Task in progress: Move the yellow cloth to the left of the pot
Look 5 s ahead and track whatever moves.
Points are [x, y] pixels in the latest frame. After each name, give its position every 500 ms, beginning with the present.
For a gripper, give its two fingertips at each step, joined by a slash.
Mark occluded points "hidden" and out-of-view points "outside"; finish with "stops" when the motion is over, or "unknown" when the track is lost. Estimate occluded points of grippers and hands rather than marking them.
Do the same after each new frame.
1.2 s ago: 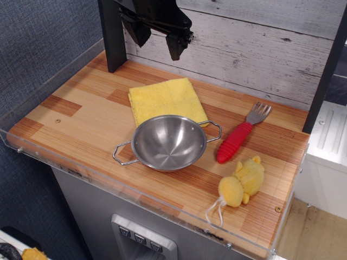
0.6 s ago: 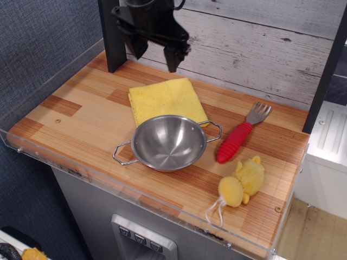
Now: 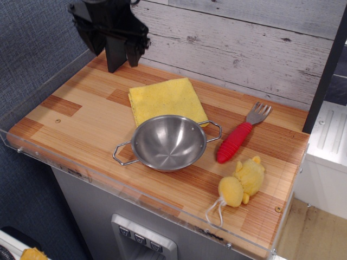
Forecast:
folded yellow cloth: [168, 108] [168, 108] [168, 108] [166, 106] [155, 102] [132, 105] [102, 113] [76, 119] [77, 120] [77, 124] [77, 125]
black robot gripper: [98, 55]/[133, 67] [111, 72]/[146, 83] [129, 92]/[162, 101] [143, 106]/[175, 115] [132, 105]/[163, 112] [108, 109]/[141, 116] [78, 119]/[112, 123] [52, 127]/[88, 128] [51, 118]/[87, 118] [47, 94]/[86, 92] [43, 79]/[83, 77]

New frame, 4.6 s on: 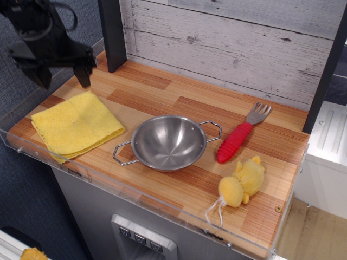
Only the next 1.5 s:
black robot gripper: [47, 89]/[86, 87] [42, 76]/[83, 75] [37, 63]/[79, 62] [33, 53]/[76, 52]

